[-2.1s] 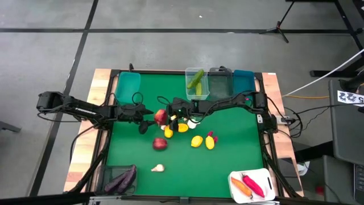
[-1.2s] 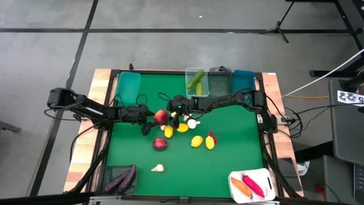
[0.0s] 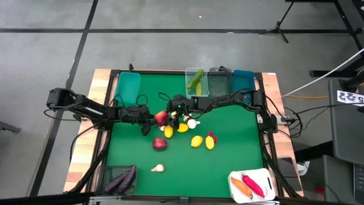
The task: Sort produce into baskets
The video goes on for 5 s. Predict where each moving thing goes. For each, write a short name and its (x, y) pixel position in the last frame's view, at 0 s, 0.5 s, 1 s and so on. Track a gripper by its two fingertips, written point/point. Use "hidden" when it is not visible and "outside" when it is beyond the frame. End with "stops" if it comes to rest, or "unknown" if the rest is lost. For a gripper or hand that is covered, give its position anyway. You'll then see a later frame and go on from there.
red-orange pomegranate: (162, 118) (165, 114) (163, 118) (160, 123) stops
small white garlic: (162, 128) (162, 128) (161, 132) (160, 136) stops
robot's left gripper: (157, 118)/(159, 122) (159, 115)/(160, 119) (160, 107)/(161, 111) (155, 102)/(157, 106) (159, 113)/(159, 119) (161, 110)/(162, 116) (168, 126)/(166, 132) (176, 118)/(174, 125) (173, 115)/(170, 128) (161, 110)/(161, 124) (158, 117)/(159, 130)
robot's right gripper: (164, 124)/(166, 115) (166, 118)/(167, 108) (168, 115)/(169, 105) (177, 111)/(178, 100) (188, 116)/(189, 105) (190, 119)/(190, 109) (193, 123)/(193, 113) (199, 125)/(198, 115) (210, 121)/(210, 111) (213, 118)/(213, 108) (213, 118)/(213, 108)

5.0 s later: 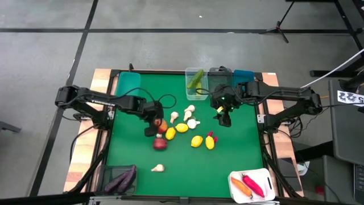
red-orange pomegranate: (161, 126) (161, 126) (154, 113) (138, 87) (128, 79) (126, 84) stops
robot's left gripper: (158, 117)/(159, 130) (160, 121)/(160, 131) (156, 113)/(159, 123) (130, 80)/(140, 85) (121, 80)/(132, 81) (119, 82)/(132, 85) (132, 85)/(143, 90) (157, 127)/(156, 139) (161, 137)/(161, 151) (160, 135)/(161, 148) (160, 135)/(161, 146)

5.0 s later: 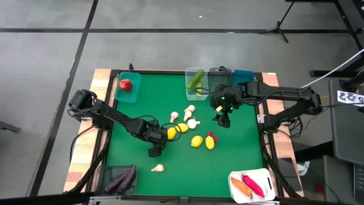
dark red pomegranate: hidden (155, 122) (131, 89) hidden hidden hidden hidden (130, 93) stops
robot's left gripper: (160, 135)/(161, 146) (155, 119)/(158, 129) (128, 89)/(137, 93) (120, 89)/(130, 93) (123, 89)/(132, 93) (122, 87)/(132, 91) (129, 93)/(139, 98) (153, 101)/(159, 108) (159, 109)/(163, 118) (160, 112)/(164, 122) (161, 114)/(166, 123)
robot's right gripper: (212, 120)/(213, 110) (213, 120)/(213, 110) (213, 120)/(213, 110) (212, 120)/(213, 110) (212, 120)/(213, 110) (212, 120)/(213, 110) (208, 131)/(207, 120) (211, 142)/(211, 132) (201, 142)/(206, 134) (204, 145)/(211, 138) (206, 145)/(210, 141)

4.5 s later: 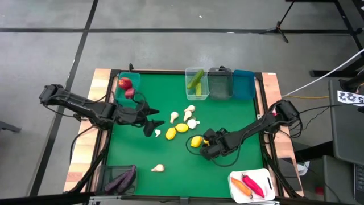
yellow lemon: (210, 142) (211, 137) (212, 133) hidden hidden (242, 79) (241, 80) (241, 84) (238, 86) hidden (238, 87)
robot's right gripper: (204, 145)/(211, 138) (206, 145)/(210, 141) (210, 137)/(214, 132) (229, 102)/(236, 98) (235, 79)/(243, 77) (240, 75)/(247, 74) (236, 80)/(243, 79) (235, 80)/(243, 79) (235, 73)/(244, 71) (215, 94)/(219, 87) (203, 138)/(200, 126)

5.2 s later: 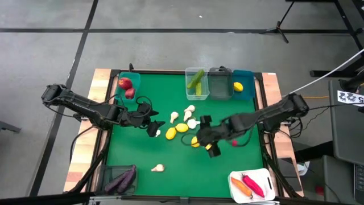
yellow lemon: (197, 141) hidden hidden hidden hidden hidden hidden hidden (244, 79) stops
robot's right gripper: (200, 144)/(198, 132) (194, 147)/(192, 136) (198, 147)/(195, 137) (197, 145)/(196, 138) (200, 135)/(199, 128) (216, 97)/(218, 91) (233, 74)/(240, 70) (239, 74)/(246, 73) (238, 76)/(246, 75) (226, 78)/(234, 76) (214, 116)/(215, 108)

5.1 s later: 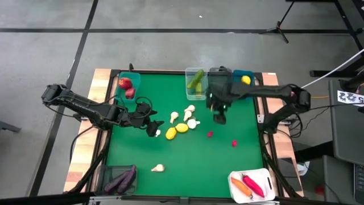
robot's right gripper: (213, 120)/(214, 111) (209, 134)/(207, 123) (209, 136)/(207, 126) (208, 137)/(206, 127) (208, 138)/(206, 128) (208, 137)/(207, 133) (208, 135)/(208, 133) (218, 147)/(218, 145) (245, 179)/(245, 177) (259, 178)/(260, 176) (258, 181)/(261, 175)

